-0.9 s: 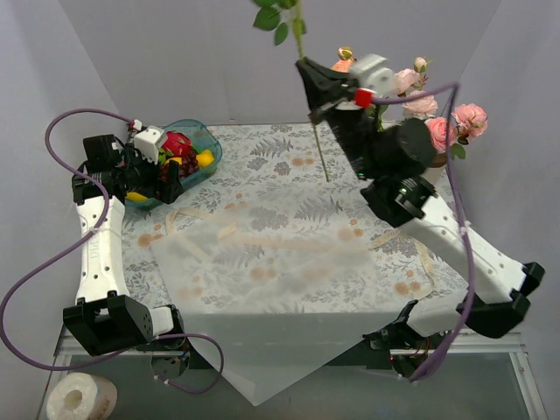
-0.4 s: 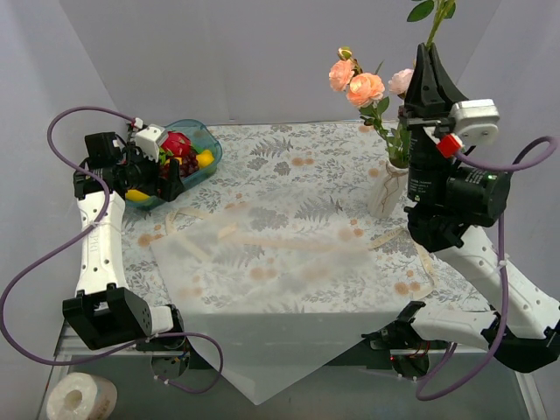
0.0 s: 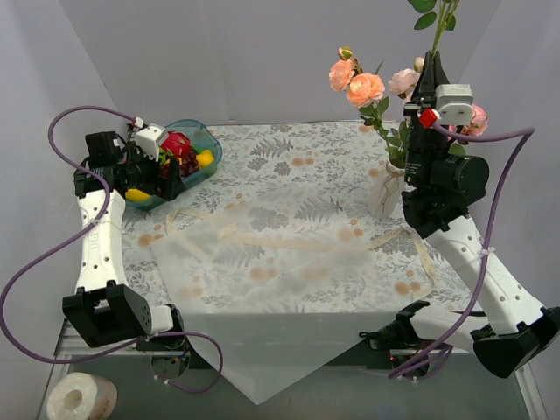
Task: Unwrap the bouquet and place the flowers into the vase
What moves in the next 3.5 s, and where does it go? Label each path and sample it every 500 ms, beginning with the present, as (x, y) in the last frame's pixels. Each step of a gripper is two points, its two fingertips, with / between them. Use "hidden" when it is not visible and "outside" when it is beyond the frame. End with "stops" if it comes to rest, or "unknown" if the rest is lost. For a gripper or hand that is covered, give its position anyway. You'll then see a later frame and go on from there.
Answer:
peach rose stem with green leaves: (435, 44) (436, 45) (427, 44) (418, 52) (420, 65) (417, 87) (414, 101) (413, 103)
robot's left gripper: (158, 175)/(185, 186) (159, 175)/(185, 185) (158, 173)/(185, 184) (158, 170)/(185, 179) (159, 170)/(186, 177) (158, 168)/(185, 176) (158, 166)/(186, 174) (185, 169)/(211, 180)
robot's right gripper: (434, 50)/(434, 50) (435, 52)/(435, 52) (423, 61)/(423, 61) (415, 80)/(415, 80) (411, 103)/(411, 103) (391, 109)/(414, 108) (407, 135)/(443, 133) (382, 167)/(408, 162)

